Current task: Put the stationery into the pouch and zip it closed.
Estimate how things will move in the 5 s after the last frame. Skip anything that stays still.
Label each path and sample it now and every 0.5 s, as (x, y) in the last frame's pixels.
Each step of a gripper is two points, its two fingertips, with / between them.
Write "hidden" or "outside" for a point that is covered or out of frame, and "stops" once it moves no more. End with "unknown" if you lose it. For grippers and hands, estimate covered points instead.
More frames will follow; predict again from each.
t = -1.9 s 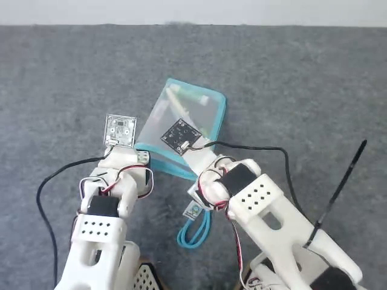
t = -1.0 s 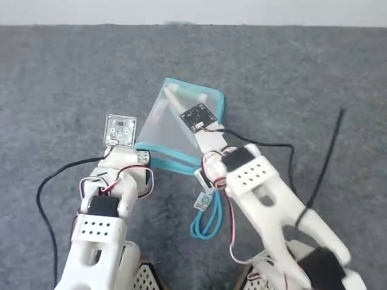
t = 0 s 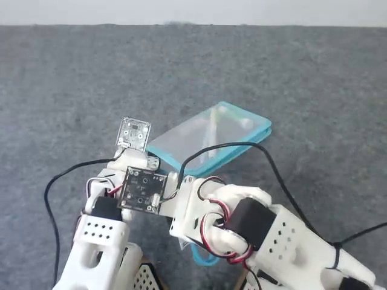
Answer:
translucent blue-trimmed zipper pouch: (209, 140) (202, 134) (197, 136) (197, 137) (197, 137) (195, 136) (193, 133) (191, 130) (191, 128) (195, 129) (204, 122)
left gripper: (149, 153)/(152, 154) (150, 153)/(154, 155) (150, 154)/(154, 155) (150, 154)/(154, 155) (150, 154)/(154, 155) (148, 154)/(152, 155) (147, 153)/(150, 155) (146, 153)/(150, 155) (146, 154)/(150, 155) (150, 154)/(154, 155) (137, 139)/(161, 144)
right gripper: (186, 188)/(188, 184) (195, 190)/(211, 163) (214, 175)/(239, 131) (218, 171)/(242, 135) (216, 176)/(236, 150) (208, 171)/(227, 146) (200, 163)/(219, 135) (195, 158)/(213, 129) (190, 154)/(206, 127) (193, 155)/(201, 144) (206, 144)/(210, 140)

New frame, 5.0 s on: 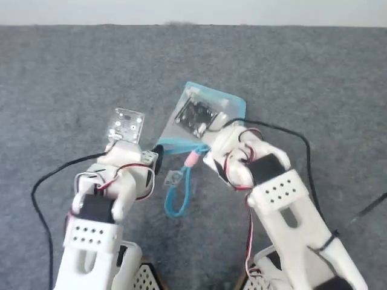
translucent blue-trimmed zipper pouch: (204, 122) (203, 114) (199, 127) (199, 131) (202, 129) (203, 127) (203, 125) (203, 125) (212, 141) (224, 163) (236, 184)
left gripper: (137, 139)/(161, 144) (156, 149)/(180, 161) (164, 156)/(186, 169) (166, 158)/(183, 168) (165, 156)/(173, 160) (161, 153)/(165, 155) (155, 151)/(159, 153) (153, 149)/(157, 151) stops
right gripper: (206, 144)/(210, 140) (204, 137)/(209, 133) (196, 151)/(200, 147) (195, 156)/(199, 152) (198, 156)/(202, 152) (200, 156)/(205, 152) (203, 155)/(207, 151) (204, 154)/(208, 150) (205, 162)/(210, 158) (207, 173)/(211, 167) (208, 183)/(212, 177)

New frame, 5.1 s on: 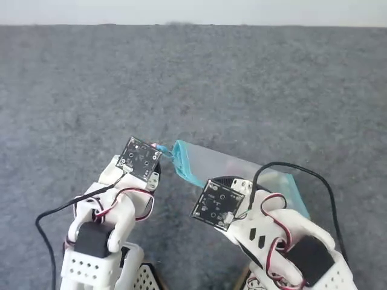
translucent blue-trimmed zipper pouch: (239, 188) (229, 180) (227, 172) (224, 179) (225, 176) (225, 172) (215, 163) (199, 156) (195, 155) (193, 157) (193, 163)
left gripper: (151, 150)/(155, 152) (157, 152)/(161, 154) (158, 150)/(162, 153) (146, 151)/(150, 153) (144, 151)/(148, 152) (140, 148)/(144, 149) (127, 140)/(131, 141) (117, 132)/(122, 132) (123, 131)/(128, 131) (123, 130)/(128, 131) (120, 134)/(136, 137)
right gripper: (208, 185)/(212, 179) (194, 187)/(210, 152) (190, 187)/(201, 164) (196, 177)/(212, 156) (202, 175)/(220, 156) (202, 170)/(221, 150) (192, 175)/(209, 153) (175, 184)/(189, 161) (156, 186)/(169, 162) (174, 160)/(194, 141) (200, 160)/(221, 143)

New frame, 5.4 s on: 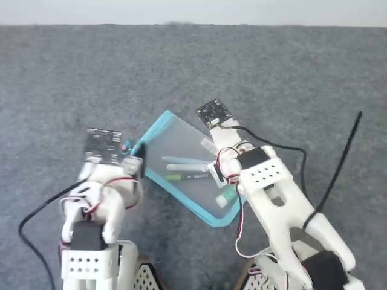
translucent blue-trimmed zipper pouch: (194, 169) (196, 168) (201, 167) (202, 165) (213, 159) (238, 147) (249, 142) (249, 143) (249, 143) (249, 143) (267, 137)
left gripper: (117, 138)/(144, 142) (75, 138)/(99, 132) (75, 138)/(99, 132) (75, 138)/(99, 132) (75, 138)/(99, 132) (75, 138)/(99, 132) (75, 138)/(99, 132) (71, 138)/(95, 132) (65, 138)/(89, 131) (58, 138)/(83, 130) (60, 137)/(85, 129)
right gripper: (220, 166)/(241, 152) (186, 188)/(202, 167) (190, 191)/(206, 171) (189, 199)/(205, 178) (208, 192)/(223, 172) (256, 164)/(272, 145) (227, 141)/(247, 126) (188, 137)/(211, 128) (177, 143)/(200, 139) (166, 149)/(189, 150) (188, 151)/(209, 147)

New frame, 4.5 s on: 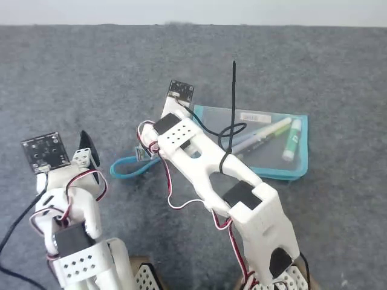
translucent blue-trimmed zipper pouch: (249, 143) (267, 137) (284, 131) (291, 129) (289, 129) (285, 132) (279, 134) (273, 137) (266, 145) (258, 161) (235, 167)
left gripper: (58, 138)/(83, 130) (60, 137)/(85, 129) (62, 136)/(87, 128) (63, 136)/(88, 128) (63, 136)/(88, 128) (69, 135)/(94, 128) (76, 133)/(101, 128) (84, 132)/(109, 128) (132, 135)/(168, 150) (152, 135)/(192, 155) (141, 133)/(182, 151)
right gripper: (166, 149)/(189, 150) (188, 151)/(209, 147) (211, 153)/(230, 144) (218, 158)/(236, 147) (215, 166)/(232, 153) (218, 159)/(232, 148) (223, 148)/(233, 140) (228, 136)/(233, 132) (225, 155)/(230, 151) (225, 178)/(230, 174) (202, 186)/(206, 182)

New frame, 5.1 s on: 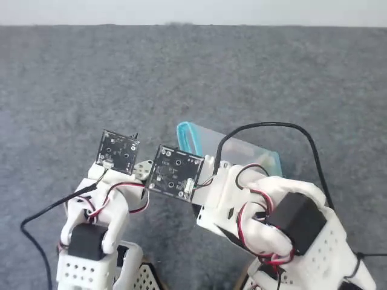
translucent blue-trimmed zipper pouch: (230, 168) (226, 169) (223, 170) (220, 171) (221, 171) (222, 171) (212, 162) (199, 150) (192, 142) (191, 138) (190, 138)
left gripper: (138, 133)/(179, 150) (134, 126)/(175, 139) (133, 122)/(173, 135) (133, 121)/(173, 135) (139, 121)/(175, 136) (149, 126)/(177, 141) (143, 127)/(162, 137) (132, 126)/(142, 130) (126, 125)/(131, 126) stops
right gripper: (196, 187)/(200, 183) (185, 186)/(188, 181) (178, 187)/(181, 182) (174, 190)/(177, 185) (173, 192)/(176, 187) (173, 196)/(175, 191) (173, 196)/(176, 190) (172, 195)/(177, 187) (177, 187)/(189, 170) (190, 170)/(216, 132) (179, 183)/(199, 144)

